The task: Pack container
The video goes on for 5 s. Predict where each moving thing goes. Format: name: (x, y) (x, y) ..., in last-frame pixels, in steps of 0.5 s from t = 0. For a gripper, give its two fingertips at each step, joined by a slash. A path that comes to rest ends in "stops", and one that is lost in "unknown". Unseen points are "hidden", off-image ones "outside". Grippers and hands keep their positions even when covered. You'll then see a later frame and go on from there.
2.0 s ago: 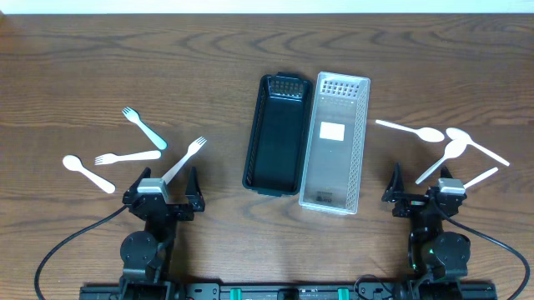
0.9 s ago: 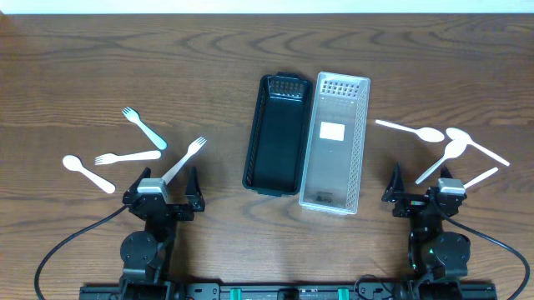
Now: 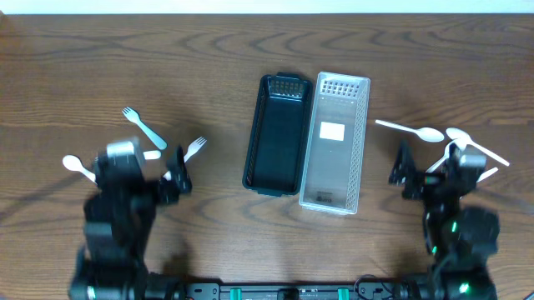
robot's left gripper: (132, 151)/(181, 147) (151, 136)/(194, 129) (165, 146)/(184, 143) (167, 150)/(181, 148) (160, 152)/(189, 148) stops
robot's right gripper: (402, 142)/(448, 145) (400, 100)/(438, 105) (392, 109)/(394, 110) (351, 106)/(356, 106) (381, 105)/(405, 106) (410, 117)/(451, 106) (405, 140)/(424, 116) (400, 144)/(414, 124) (403, 143)/(417, 124) (404, 141)/(415, 126) (409, 130)/(409, 130)

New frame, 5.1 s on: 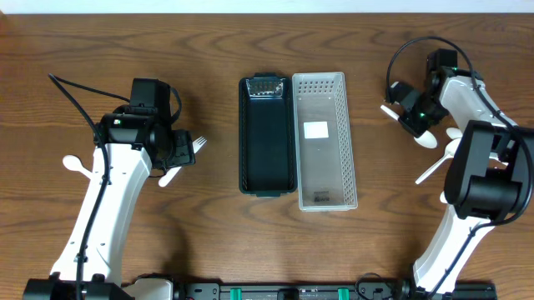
white plastic spoon: (410, 127) (386, 87) (345, 104) (319, 127) (315, 133) stops
white plastic spoon: (442, 161) (442, 161) (442, 161) (442, 161) (442, 161) (442, 161) (442, 161) (442, 161) (437, 152) (396, 145) (335, 142)
robot's right gripper: (408, 128)/(408, 128) (384, 92)/(384, 92) (340, 93)/(340, 93) (315, 126)/(327, 125) (394, 56)/(426, 66) (462, 130)/(489, 161) (440, 146)/(464, 171) (436, 154)/(450, 167) (442, 160)/(442, 160) (382, 75)/(382, 75) (319, 129)/(322, 129)

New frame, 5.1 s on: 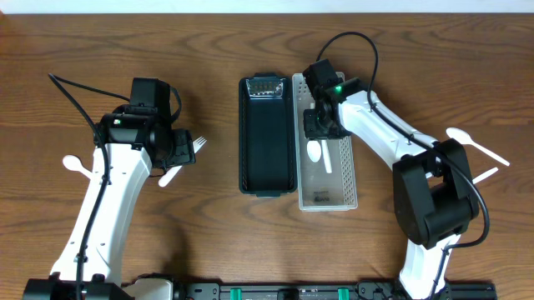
white plastic spoon: (476, 146) hidden (476, 146) (476, 146) (476, 146) (474, 147) (469, 145) (461, 136) (419, 97) (364, 88) (328, 118)
white plastic spoon: (468, 186) (468, 186) (468, 186) (468, 186) (468, 186) (465, 188) (454, 196) (443, 203) (443, 203) hidden hidden
robot's right gripper: (314, 134)/(326, 134) (357, 60)/(398, 49) (472, 107)/(511, 91) (451, 133)/(480, 119) (458, 136)/(487, 123) (452, 146)/(476, 136) (459, 142)/(469, 138) (462, 135)/(462, 135) (429, 98)/(429, 98) (339, 86)/(339, 86) (326, 112)/(326, 112)

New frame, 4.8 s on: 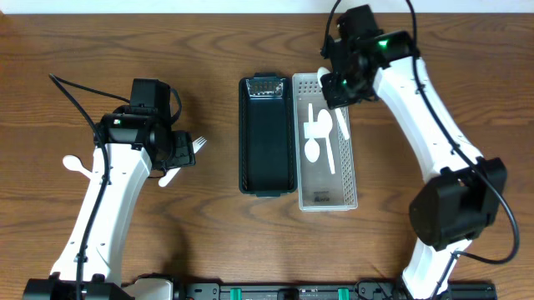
white plastic spoon: (334, 102) (319, 143) stops
white plastic spoon: hidden (443, 203) hidden (443, 203) (443, 203) (441, 201) (438, 198) (424, 171) (401, 129) (379, 88) (333, 127)
robot's right gripper: (332, 100)/(332, 100) (314, 133)/(324, 132) (341, 98)/(351, 99) (463, 127)/(480, 157) (434, 175)/(451, 200) (422, 183)/(439, 207) (421, 182)/(437, 204) (427, 189)/(431, 195) (427, 183)/(427, 183) (372, 92)/(372, 92) (320, 135)/(320, 135)

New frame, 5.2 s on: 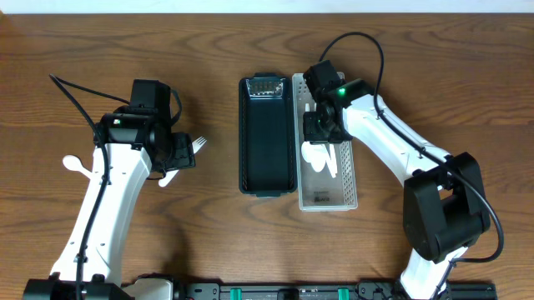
white plastic fork: (183, 162) (183, 162) (183, 162) (183, 162) (183, 162) (182, 161) (192, 148) (251, 123) (263, 146) stops
robot's left gripper: (158, 159)/(189, 155) (148, 126)/(191, 133) (166, 112)/(200, 131) (178, 138)/(207, 155) (189, 141)/(210, 153) (191, 145)/(199, 150) (189, 116)/(198, 119) (268, 97)/(277, 98) (265, 127)/(281, 128) (235, 85)/(274, 97) (77, 84)/(117, 57)
robot's right gripper: (314, 139)/(323, 139) (333, 55)/(375, 52) (432, 42)/(482, 51) (436, 43)/(487, 52) (436, 49)/(484, 57) (436, 49)/(484, 57) (443, 48)/(492, 57) (454, 59)/(500, 70) (450, 62)/(494, 73) stops

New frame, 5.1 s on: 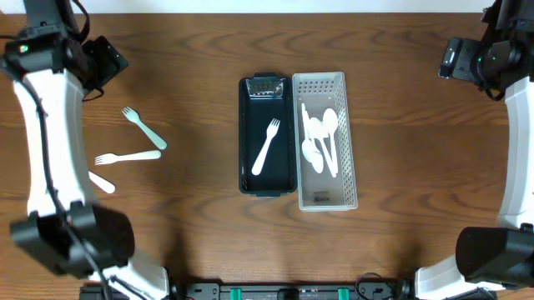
pale teal plastic fork: (144, 128) (144, 128) (144, 128) (144, 128) (145, 129) (162, 129) (235, 122) (265, 131) (268, 150) stops
robot's left gripper: (77, 89)/(114, 60) (114, 123)/(140, 97) (126, 129)/(147, 107) (131, 121)/(141, 111) (133, 117)/(139, 111) (144, 111)/(148, 108) (238, 77)/(244, 76) (273, 125)/(279, 125) (252, 115)/(276, 118) (76, 100)/(108, 65) (88, 159)/(101, 124)
robot's right gripper: (446, 61)/(490, 73) (444, 67)/(488, 77) (444, 68)/(488, 78) (445, 70)/(489, 81) (445, 73)/(489, 83) stops

